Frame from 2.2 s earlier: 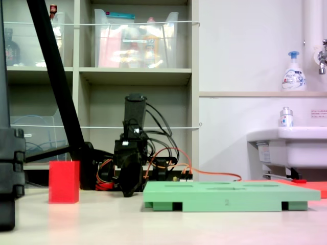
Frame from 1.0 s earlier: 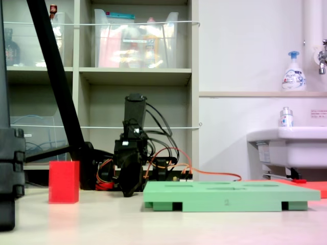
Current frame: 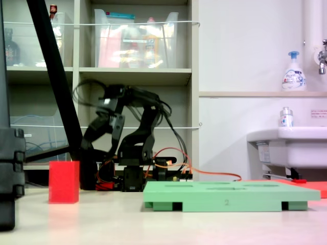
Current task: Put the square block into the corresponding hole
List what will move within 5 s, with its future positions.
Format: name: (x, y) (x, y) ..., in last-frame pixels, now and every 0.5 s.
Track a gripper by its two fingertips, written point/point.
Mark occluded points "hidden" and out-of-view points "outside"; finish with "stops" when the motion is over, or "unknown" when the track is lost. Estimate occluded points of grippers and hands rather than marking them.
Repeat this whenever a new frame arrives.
red square block: (64, 182) (64, 182) (64, 182) (64, 182) (66, 182) (72, 180) (78, 179) (121, 150) (152, 140) (164, 153) (176, 160)
black robot gripper: (83, 150)/(110, 158) (56, 142)/(100, 159) (32, 141)/(93, 165) (28, 164)/(96, 184) (41, 171)/(92, 191) (54, 182)/(90, 182) (62, 181)/(95, 181) (106, 150)/(138, 152) (137, 139)/(168, 141) (148, 153)/(180, 155) (159, 160)/(192, 162)

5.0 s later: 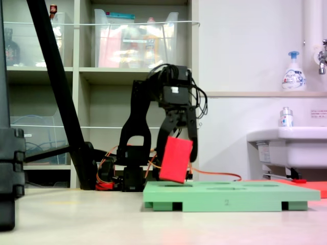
red square block: (176, 160) (182, 162) (183, 163) (185, 163) (184, 161) (183, 161) (181, 161) (180, 161) (179, 160) (178, 163) (180, 168)
black robot gripper: (159, 160)/(192, 162) (165, 162)/(198, 164) (167, 164)/(199, 166) (168, 163)/(200, 165) (168, 162)/(200, 164) (167, 161)/(198, 163) (165, 161)/(197, 163) (164, 160)/(196, 162) (163, 160)/(195, 162) (162, 163)/(194, 165) (164, 169)/(196, 171)

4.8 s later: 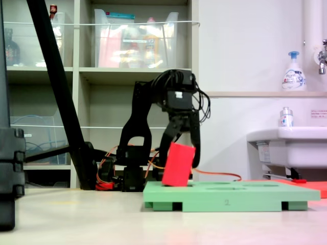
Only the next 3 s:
red square block: (179, 165) (183, 173) (181, 177) (176, 180) (179, 182) stops
black robot gripper: (162, 165)/(195, 167) (166, 174)/(198, 176) (158, 173)/(196, 176) (122, 139)/(181, 150) (99, 82)/(148, 104) (90, 114)/(119, 149) (109, 144)/(122, 176)

